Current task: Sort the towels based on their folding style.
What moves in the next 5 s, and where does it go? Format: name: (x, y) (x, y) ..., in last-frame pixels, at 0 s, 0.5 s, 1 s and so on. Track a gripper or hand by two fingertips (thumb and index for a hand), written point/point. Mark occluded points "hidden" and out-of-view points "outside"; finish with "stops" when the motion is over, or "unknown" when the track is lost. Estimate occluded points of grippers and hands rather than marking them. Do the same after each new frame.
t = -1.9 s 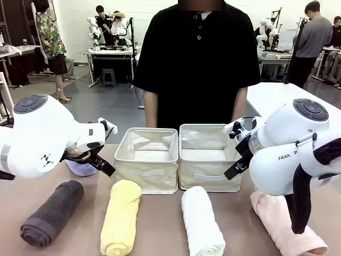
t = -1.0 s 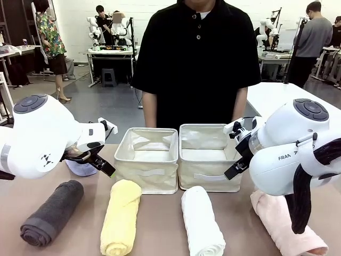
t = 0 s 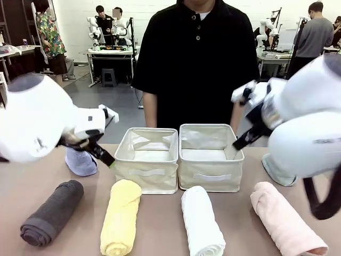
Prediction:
dark gray rolled towel: (53, 213) (53, 213) (53, 213) (53, 213) (53, 213) (53, 213) (53, 213) (53, 213) (53, 213) (53, 214) (53, 191)
hand on the left: outside outside outside outside outside outside outside (166, 133)/(161, 140) (110, 146)/(93, 152) (78, 202)/(38, 208) (76, 193)/(28, 190)
robot's left gripper: (112, 163)/(95, 150) (99, 106)/(77, 88) (94, 93)/(70, 75) (95, 95)/(72, 78) (57, 75)/(54, 74) outside/(2, 74) outside outside stops
robot's right gripper: (258, 129)/(237, 143) (298, 65)/(268, 83) (299, 64)/(269, 83) (298, 65)/(269, 83) (310, 89)/(305, 89) outside outside outside stops

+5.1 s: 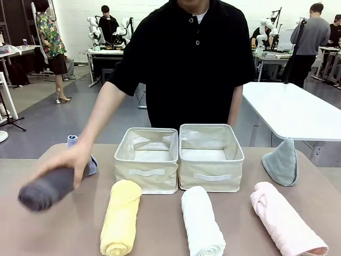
dark gray rolled towel: (53, 185) (117, 167) (180, 149) (206, 145) (206, 148) stops
blue triangle-folded towel: (80, 158) (80, 158) (80, 158) (80, 158) (80, 158) (80, 158) (80, 158) (80, 158) (81, 158) (81, 158) (65, 150)
hand on the left: (76, 187)/(28, 182) (128, 166)/(107, 168) (179, 145)/(186, 153) (203, 140)/(219, 151) (192, 141)/(201, 151) (158, 133)/(156, 141) outside outside outside (169, 124)/(168, 134) (173, 134)/(168, 147)
robot's left gripper: outside outside (47, 103)/(28, 100) (68, 127)/(40, 125) (73, 127)/(46, 127) (74, 129)/(47, 129) (85, 137)/(59, 140) (91, 145)/(66, 149) (84, 148)/(76, 148) (80, 150)/(78, 150) (80, 148)/(76, 148)

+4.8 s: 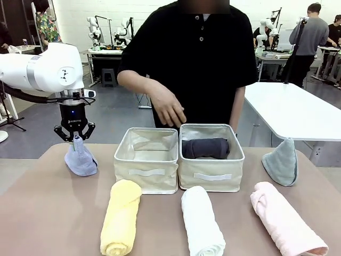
yellow rolled towel: (121, 218) (121, 219) (120, 220) (157, 175) (196, 134) (204, 149) (207, 155) stops
blue triangle-folded towel: (81, 158) (41, 139) (6, 123) (2, 125) (5, 125) (24, 116) (50, 117) (63, 121) (64, 119) (98, 119) (122, 120)
hand on the left: (183, 109)/(185, 122) (157, 170)/(142, 186) (135, 216)/(106, 236) (164, 169)/(161, 181) (198, 127)/(217, 130) (205, 145)/(221, 151) (202, 133)/(215, 136) outside outside outside outside
robot's left gripper: (81, 149)/(77, 150) (57, 134)/(52, 134) outside outside outside outside (34, 96)/(34, 93) (36, 96)/(40, 94) (40, 98)/(43, 96) (79, 98)/(82, 95) (108, 101)/(110, 98)

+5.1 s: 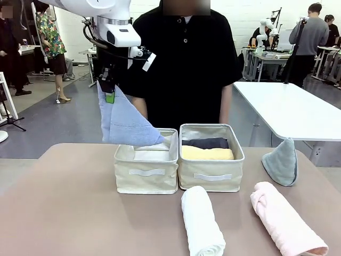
white rolled towel: (202, 223) (202, 223) (202, 223) (202, 223) (202, 223) (202, 225) (208, 208) (223, 161) (224, 146) (215, 152) (208, 157)
blue triangle-folded towel: (126, 120) (142, 127) (144, 140) (144, 149) (139, 152) (137, 154) stops
hand on the right: outside outside outside (224, 140)/(228, 148) (207, 149)/(214, 163) (190, 185)/(203, 203) (187, 199)/(203, 212) (205, 152)/(216, 149) (209, 137)/(216, 132) (202, 144)/(207, 147) (200, 145)/(202, 154)
robot's left gripper: (111, 102)/(112, 100) (127, 111)/(128, 108) (130, 125)/(132, 123) (129, 141)/(130, 139) (128, 147)/(130, 145) (127, 151)/(129, 148) (127, 153)/(132, 145) (126, 154)/(134, 143) (127, 145)/(136, 134) (54, 102)/(70, 89) (22, 117)/(40, 103)

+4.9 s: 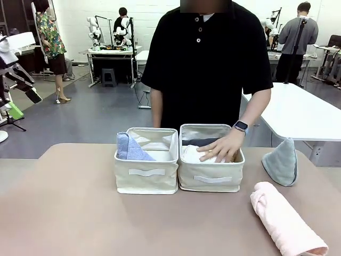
pink rolled towel: (287, 222) (287, 222) (287, 222) (287, 222) (287, 222) (287, 222) (287, 222) (287, 222) (281, 202) (274, 175) (268, 149)
hand on the right: (197, 150)/(200, 159) (211, 126)/(207, 132) (221, 123)/(219, 129) outside outside outside outside (241, 122)/(246, 130) (245, 121)/(253, 126) (245, 124)/(254, 124) (245, 127)/(255, 122)
robot's left gripper: (22, 117)/(40, 103) (22, 113)/(39, 99) (12, 92)/(34, 83) outside/(7, 69) outside outside stops

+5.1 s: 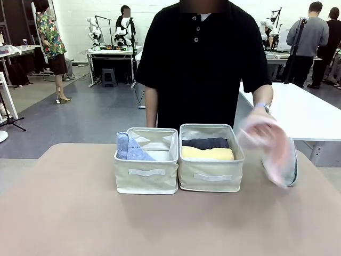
pink rolled towel: (266, 144) (214, 132) (208, 123) (207, 140) (207, 144) stops
hand on the right: (245, 128)/(256, 122) (220, 126)/(211, 120) (217, 118)/(203, 119) (210, 136)/(199, 145) (214, 105)/(211, 109) outside outside outside outside outside outside
robot's right gripper: outside outside outside outside outside/(327, 126) (319, 129)/(292, 134) (321, 129)/(294, 134) (308, 143)/(282, 144) (301, 141)/(276, 140) (294, 150)/(272, 148) (290, 152)/(275, 151)

